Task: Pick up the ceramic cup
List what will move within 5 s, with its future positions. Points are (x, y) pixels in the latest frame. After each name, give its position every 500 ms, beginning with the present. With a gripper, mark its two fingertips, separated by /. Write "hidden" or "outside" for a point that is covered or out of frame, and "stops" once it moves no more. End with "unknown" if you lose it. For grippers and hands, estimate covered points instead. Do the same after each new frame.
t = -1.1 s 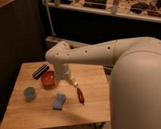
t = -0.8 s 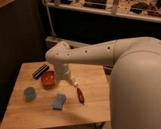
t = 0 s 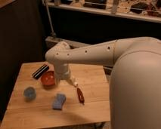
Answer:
robot's right gripper: (56, 85)/(72, 83) (56, 85)/(72, 83) (56, 85)/(72, 83) (56, 85)/(71, 83) (46, 81)/(61, 77) (34, 82)/(49, 76) (27, 87)/(42, 79) (26, 90)/(39, 81) (25, 92)/(38, 83) (26, 94)/(38, 84) (27, 95)/(38, 86)

